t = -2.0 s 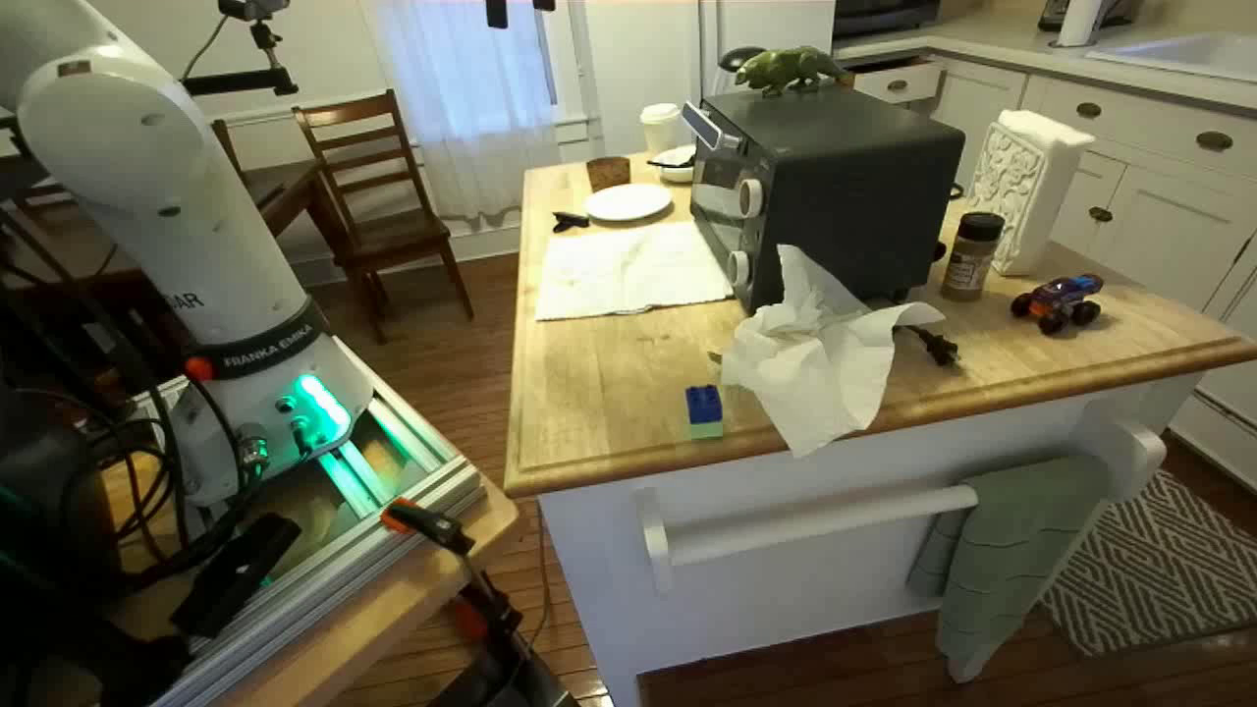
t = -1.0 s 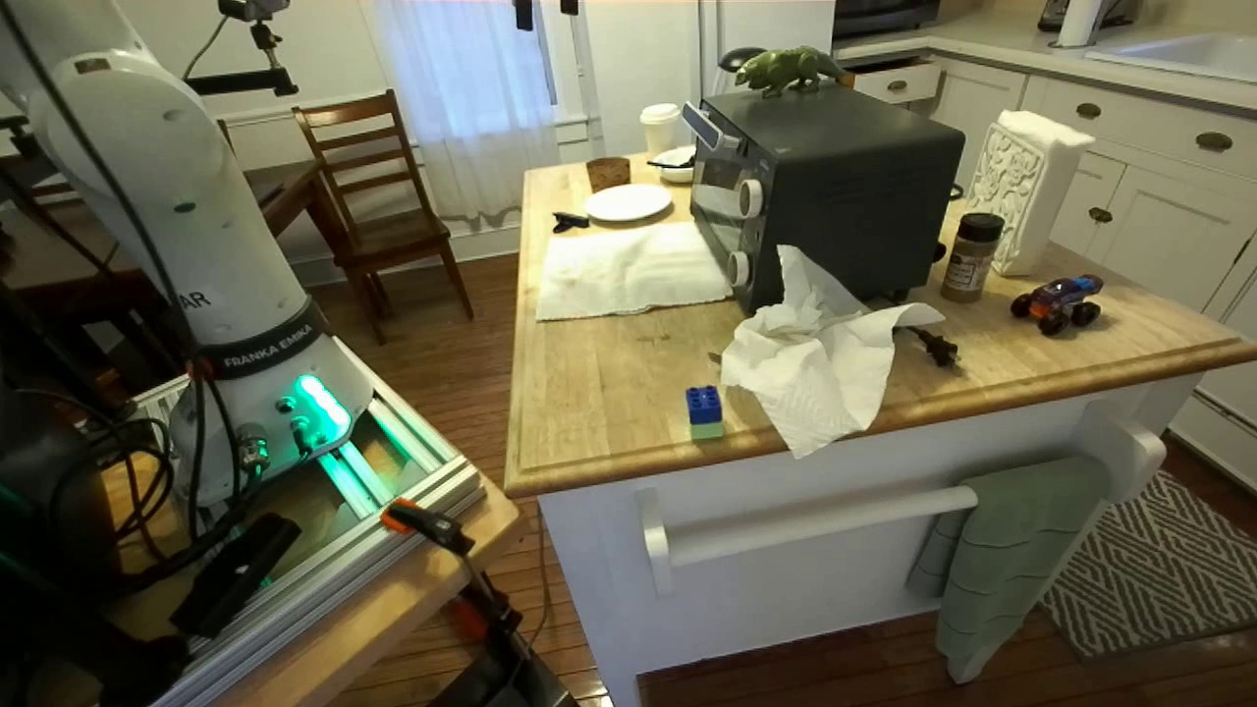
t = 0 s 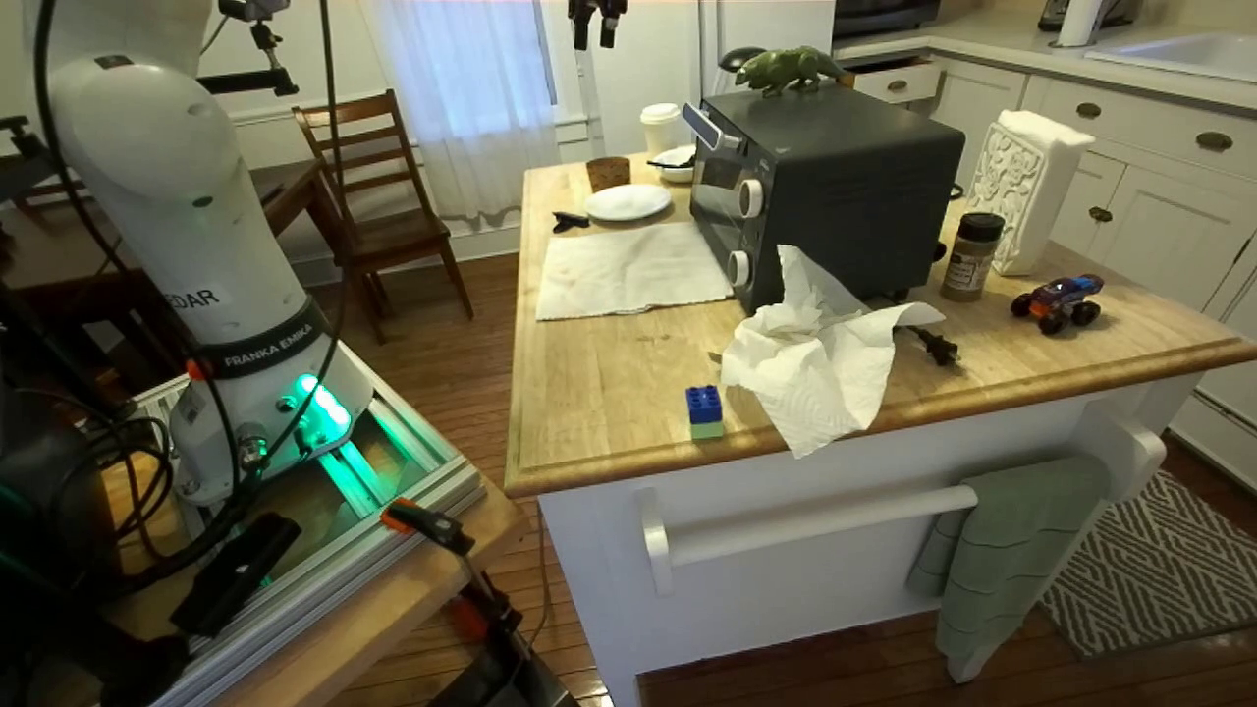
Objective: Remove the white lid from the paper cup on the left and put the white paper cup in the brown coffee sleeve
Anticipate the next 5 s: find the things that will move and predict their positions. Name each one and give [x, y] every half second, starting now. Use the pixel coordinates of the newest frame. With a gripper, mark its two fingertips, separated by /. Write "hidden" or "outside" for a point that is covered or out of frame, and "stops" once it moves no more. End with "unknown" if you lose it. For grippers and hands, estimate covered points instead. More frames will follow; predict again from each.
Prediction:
gripper: [607, 47]/[584, 50] [621, 59]/[611, 55] [627, 69]/[617, 63] [628, 74]/[618, 67] [634, 109]/[625, 96] [652, 107]/[641, 96] [656, 106]/[644, 96] [664, 110]/[650, 101] stops

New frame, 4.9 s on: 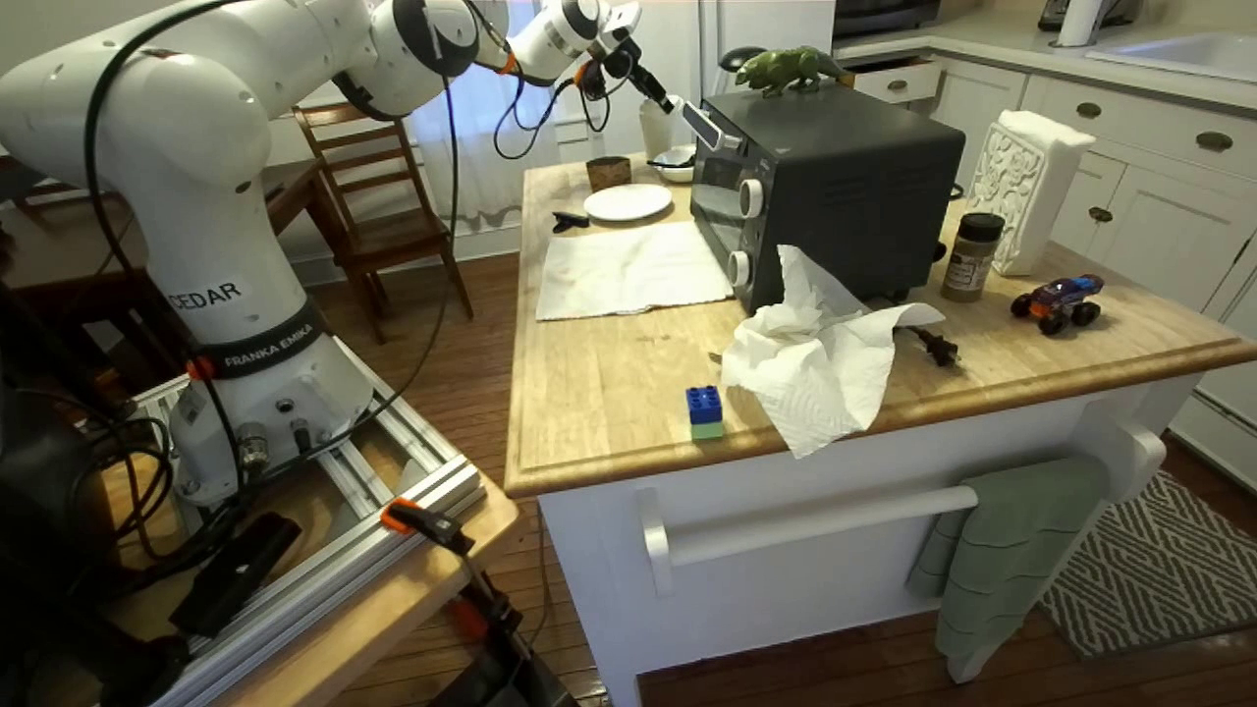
white cup lid: [660, 104] [656, 99] [655, 93] [658, 86] [658, 89] [657, 114] [666, 149] [672, 187] stops
gripper: [670, 107]/[660, 102] [664, 102]/[658, 99] [660, 103]/[655, 100] [665, 87]/[661, 85] [664, 91]/[668, 90] [647, 111]/[663, 110] [668, 149]/[687, 149] [671, 189]/[696, 189] [674, 159]/[702, 154] [656, 91]/[677, 80] [633, 91]/[644, 75]

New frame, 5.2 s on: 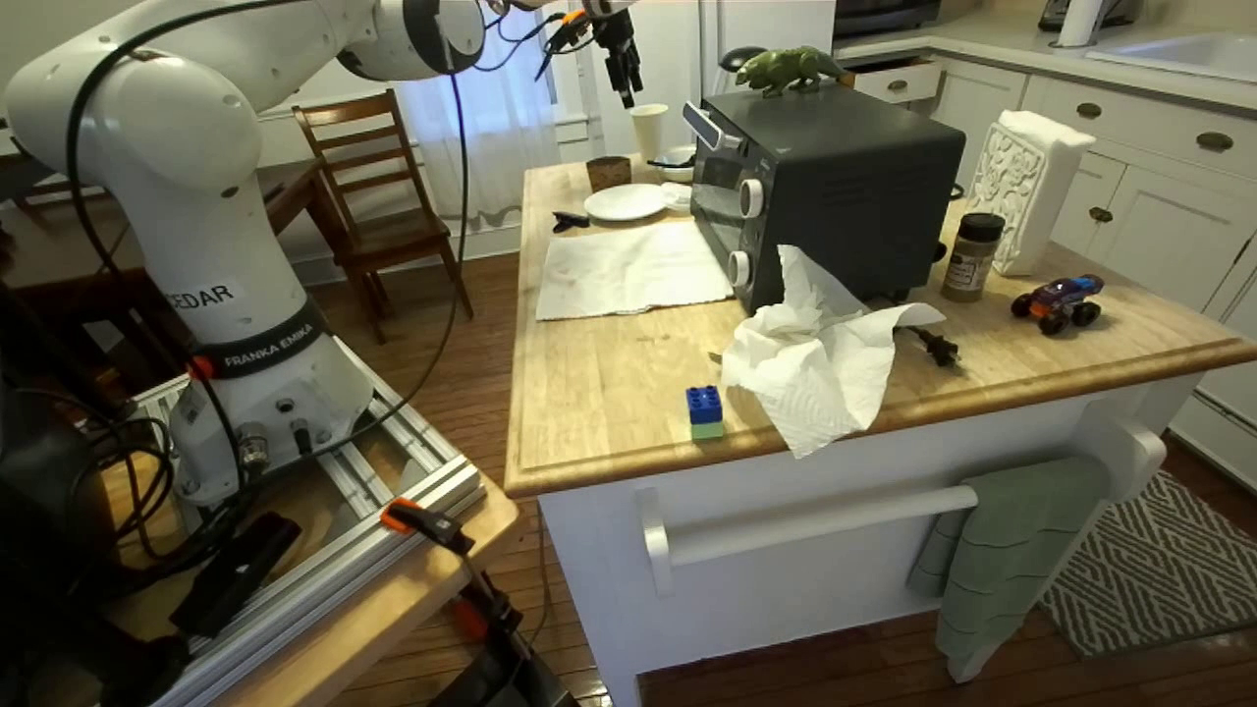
gripper: [631, 104]/[639, 89] [633, 124]/[639, 107] [637, 128]/[643, 110] [640, 130]/[646, 112] [641, 133]/[647, 115] [644, 132]/[650, 116] [645, 132]/[650, 118] [645, 129]/[650, 117] [646, 127]/[650, 116] stops

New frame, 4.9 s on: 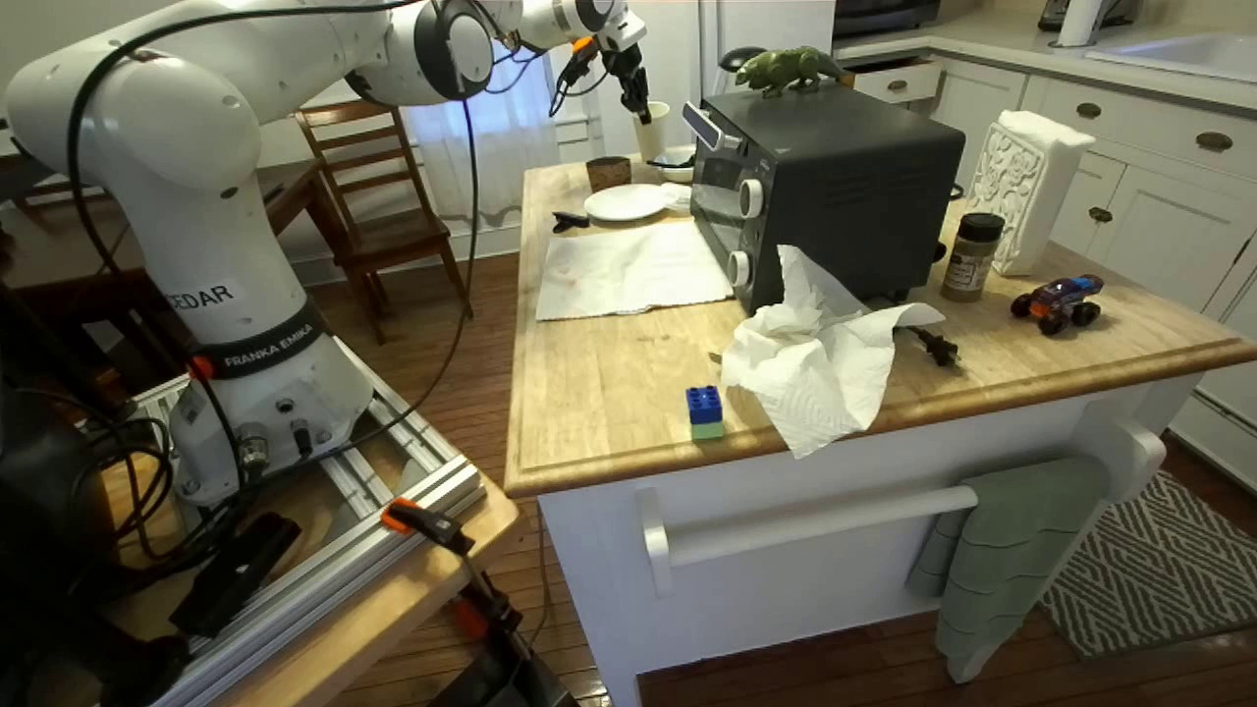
white paper cup: [650, 132] [641, 109] [632, 86] [624, 81] [623, 83] [624, 77] [609, 73] [595, 85] [605, 106] [607, 116] [605, 126]
gripper: [648, 120]/[648, 119] [644, 94]/[644, 94] [635, 65]/[635, 64] [629, 54]/[629, 54] [630, 56]/[630, 56] [633, 50]/[633, 50] [622, 45]/[621, 45] [609, 61]/[608, 60] [624, 84]/[623, 84] [626, 95]/[625, 95] [625, 106]/[624, 106]

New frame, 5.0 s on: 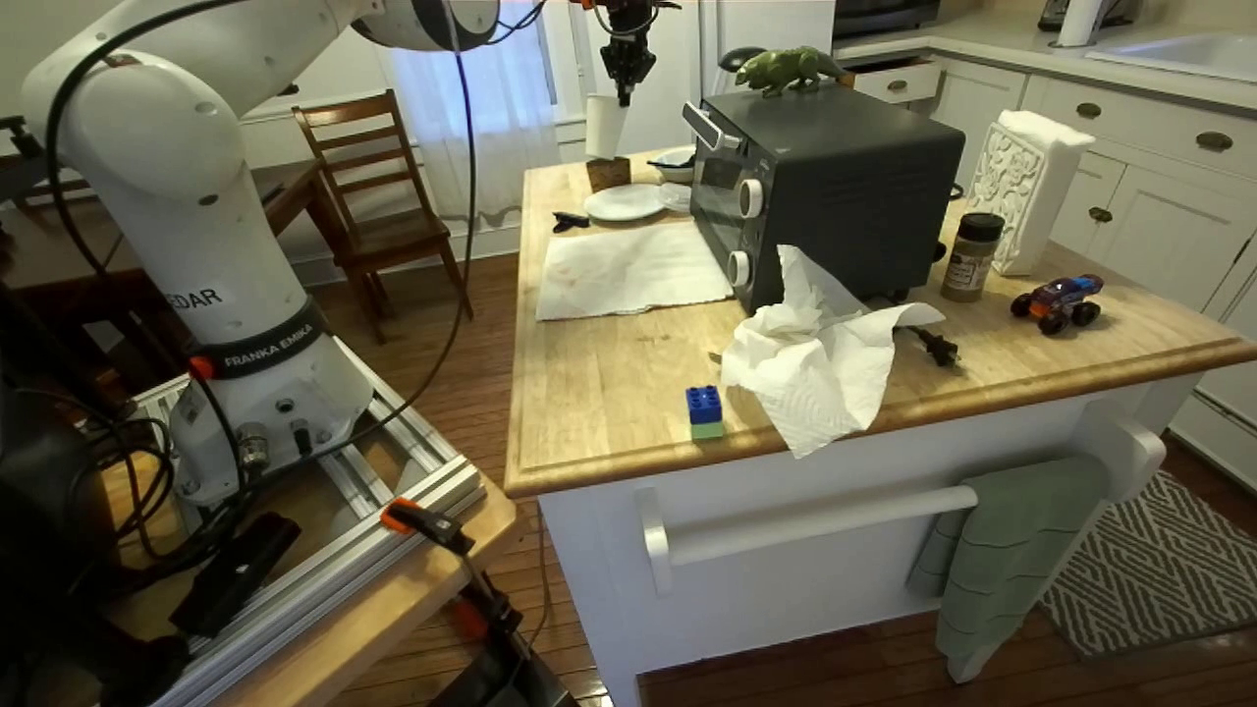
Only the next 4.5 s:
white paper cup: [605, 126] [609, 128] [611, 130] [613, 136] [615, 142] [615, 147] [617, 157] stops
gripper: [625, 106]/[624, 106] [629, 107]/[628, 107] [629, 110]/[628, 110] [632, 116]/[631, 116] [636, 120]/[635, 120] [636, 124]/[635, 124] [638, 135]/[634, 134] [653, 130]/[630, 126] [655, 87]/[620, 80] outside

